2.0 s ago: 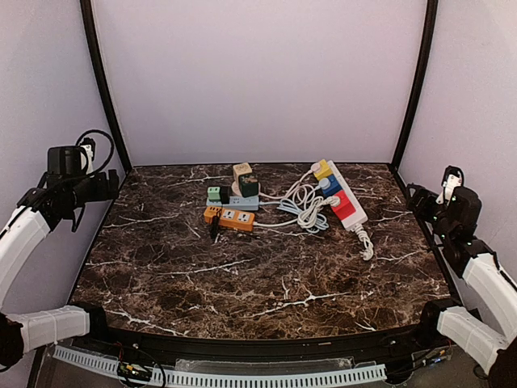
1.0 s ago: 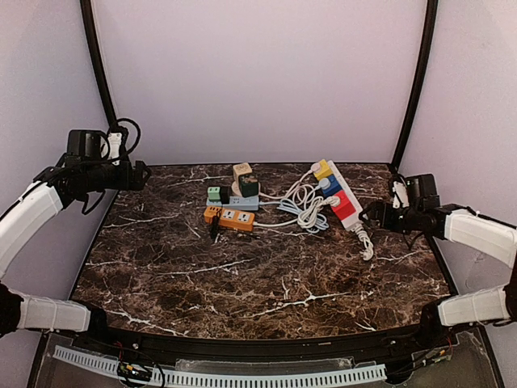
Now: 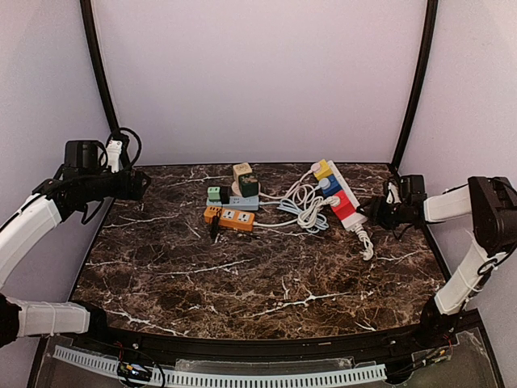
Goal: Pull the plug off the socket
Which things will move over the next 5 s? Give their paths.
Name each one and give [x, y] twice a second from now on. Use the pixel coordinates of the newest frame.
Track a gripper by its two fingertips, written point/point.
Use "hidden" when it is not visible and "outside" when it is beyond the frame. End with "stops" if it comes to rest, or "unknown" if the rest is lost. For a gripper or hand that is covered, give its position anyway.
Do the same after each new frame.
white power strip: [343, 196] [343, 196] [342, 198] [338, 205] [302, 220] [279, 233] stops
red cube adapter: [343, 205] [342, 205] [339, 207] [331, 216] [301, 233] [281, 251] stops
round white plug: [334, 201] [333, 201] [330, 203] [322, 211] [290, 231] [270, 250] stops
orange power strip: [229, 218] [229, 218] [229, 218] [225, 221] [206, 225] [189, 236] hidden [187, 233] stops
light blue power strip: [233, 203] [233, 203] [233, 203] [233, 203] [211, 206] [203, 208] [202, 208] [202, 208] [202, 208] [202, 208] hidden
pink socket with cube adapters: [246, 181] [246, 181] [246, 181] [244, 181] [232, 182] [231, 189] stops
robot's left gripper: [123, 175]/[151, 180] [123, 174]/[151, 180] [126, 174]/[153, 180] [151, 181]/[176, 191] [176, 199]/[199, 209] [207, 213]/[226, 230] [244, 246]/[256, 263] [258, 247]/[268, 259] [261, 249]/[269, 258] [263, 255]/[266, 258] [263, 255]/[265, 257]
robot's right gripper: [358, 210]/[369, 218] [357, 213]/[363, 218] [357, 216]/[360, 219] [349, 227]/[353, 231] [322, 243]/[326, 245] [303, 258]/[307, 259] [304, 259]/[307, 259] [304, 259]/[308, 259] [304, 259]/[308, 259] [304, 258]/[308, 259] [300, 245]/[313, 245]

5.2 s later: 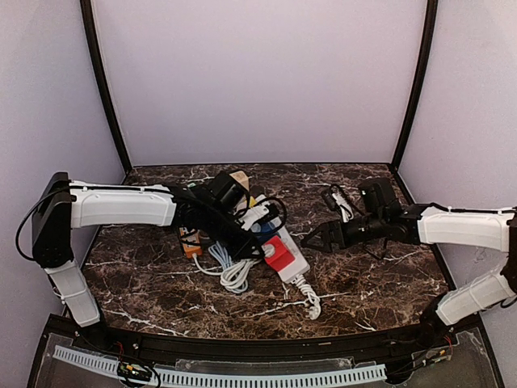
red cube adapter: [278, 254] [273, 249] [272, 250] [271, 251] [271, 250] [270, 248] [269, 247] [269, 245] stops
round white plug: [267, 251] [263, 245] [261, 245] [261, 245] [260, 244] [259, 242] [258, 241] stops
robot's left gripper: [260, 252]/[262, 254] [255, 248]/[256, 250] [253, 248]/[255, 249] [254, 247]/[255, 249] [253, 246]/[255, 248] [250, 242]/[252, 244] stops
robot's right gripper: [303, 243]/[321, 239] [283, 268]/[310, 251] [272, 275]/[300, 253] [279, 274]/[302, 254] [279, 271]/[301, 253] [277, 270]/[298, 251] stops

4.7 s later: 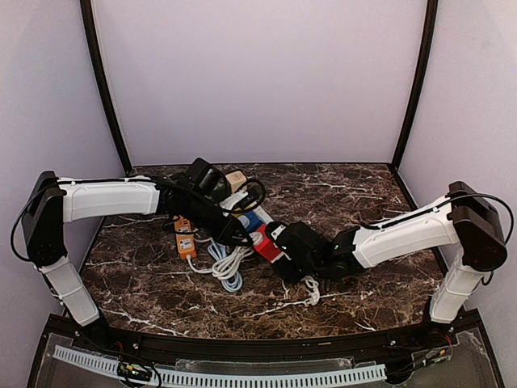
red cube adapter: [268, 242] [268, 243] [267, 242] [267, 240] [267, 239] [267, 238] [268, 235] [269, 235] [267, 234] stops
round white plug: [256, 238] [257, 238] [256, 237] [256, 235] [255, 233] [255, 232] [257, 230] [258, 230] [255, 227] stops
robot's left gripper: [248, 241]/[250, 242] [249, 241]/[250, 242] [251, 238]/[252, 239] [249, 236]/[251, 237] [247, 234]/[249, 235] [248, 234]/[249, 234] [249, 231]/[250, 232] [250, 232]/[251, 232] [246, 229]/[248, 229] stops
robot's right gripper: [276, 268]/[296, 250] [276, 268]/[297, 252] [275, 266]/[297, 252] [276, 264]/[297, 249] [275, 264]/[296, 247] [275, 262]/[297, 247] [275, 259]/[297, 248] [277, 258]/[298, 246] [275, 259]/[296, 244] [275, 258]/[297, 244] [276, 253]/[298, 243]

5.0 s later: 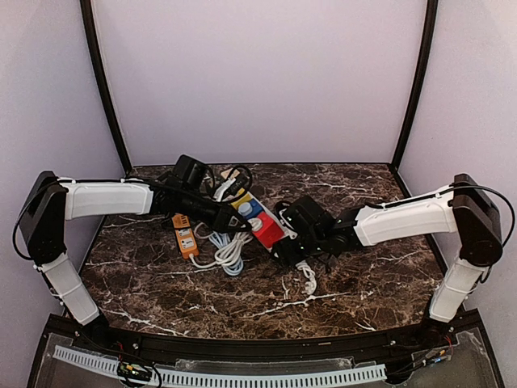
white power strip: [267, 225] [265, 225] [263, 225] [263, 224] [276, 226] [281, 226] [283, 226] [284, 225] [289, 225] stops
red cube adapter: [267, 230] [265, 230] [263, 230] [263, 229] [277, 238] [282, 238] [284, 238] [286, 238] [290, 238] [291, 235] [293, 233]
round white plug: [255, 225] [253, 224] [251, 223] [250, 222] [243, 212] [240, 206] [205, 190] [142, 199] [102, 209] [111, 229] [123, 249]
orange power strip: [184, 236] [184, 236] [184, 236] [184, 236] [184, 236] [183, 234] [184, 233] [174, 233] [166, 229] stops
robot's left gripper: [247, 226]/[248, 227] [246, 227]/[247, 227] [242, 225]/[243, 225] [242, 223]/[243, 224] [234, 211]/[235, 211] [233, 210]/[234, 210] [207, 189]/[209, 189] [134, 200]/[136, 199] [99, 211]/[101, 211] [97, 226]/[113, 218] [138, 212]/[159, 213]
robot's right gripper: [276, 254]/[298, 243] [277, 256]/[298, 242] [275, 255]/[295, 240] [273, 253]/[295, 241] [288, 260]/[310, 251] [290, 261]/[313, 251] [293, 261]/[315, 251] [295, 260]/[317, 251] [299, 259]/[322, 250] [299, 259]/[322, 250] [301, 254]/[323, 244]

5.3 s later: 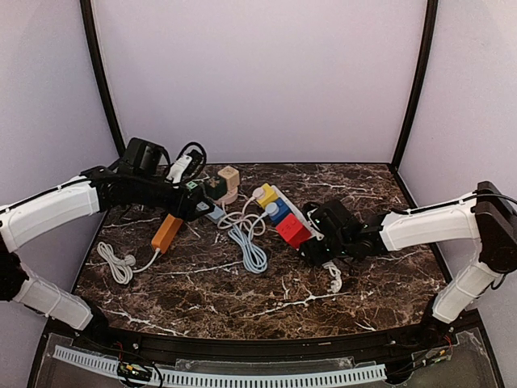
white power strip: [292, 221] [288, 223] [285, 226] [282, 227] stops
red cube adapter: [293, 231] [289, 233] [286, 234] [282, 236] [281, 236] [280, 236] [279, 236] [278, 236] [276, 235] [272, 229] [269, 223]
robot's left gripper: [196, 199]/[213, 209] [258, 219]/[273, 233] [264, 226]/[280, 240] [266, 231]/[281, 245] [267, 234]/[280, 247] [269, 235]/[279, 245] [267, 233]/[276, 242] [266, 234]/[275, 244] [265, 234]/[275, 244] [260, 229]/[270, 236] [258, 222]/[267, 229]
robot's right gripper: [300, 253]/[322, 243] [296, 255]/[318, 244] [293, 257]/[315, 247] [289, 259]/[310, 249] [286, 259]/[307, 249] [285, 259]/[307, 248] [285, 258]/[306, 246] [285, 259]/[307, 250] [285, 260]/[307, 253] [288, 261]/[310, 251] [288, 259]/[311, 249]

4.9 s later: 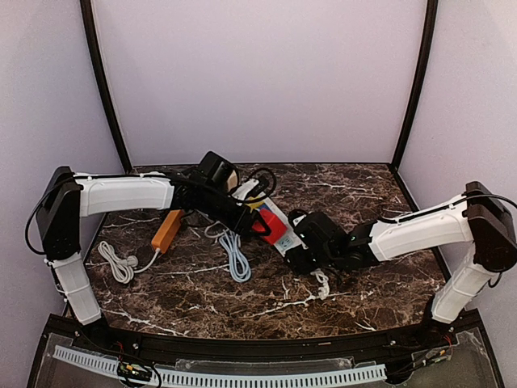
white power strip: [279, 228] [286, 228] [298, 222] [306, 218] stops
red cube adapter: [270, 226] [268, 214] [234, 227] [206, 244] [196, 261] [197, 265] [191, 280] [187, 288] stops
robot's left gripper: [258, 226]/[268, 232] [257, 213]/[266, 220] [231, 212]/[243, 219] [188, 251]/[203, 254] [186, 262]/[201, 266] [185, 264]/[204, 269] [180, 259]/[207, 267] [191, 213]/[217, 223] [222, 193]/[246, 204] [224, 199]/[247, 211] [226, 200]/[248, 211]
robot's right gripper: [287, 259]/[309, 248] [295, 258]/[318, 251] [309, 247]/[333, 243] [310, 246]/[333, 241] [310, 245]/[333, 242] [310, 245]/[333, 242] [311, 243]/[334, 240] [312, 236]/[338, 231] [301, 236]/[331, 230] [302, 239]/[331, 230] [304, 238]/[326, 230]

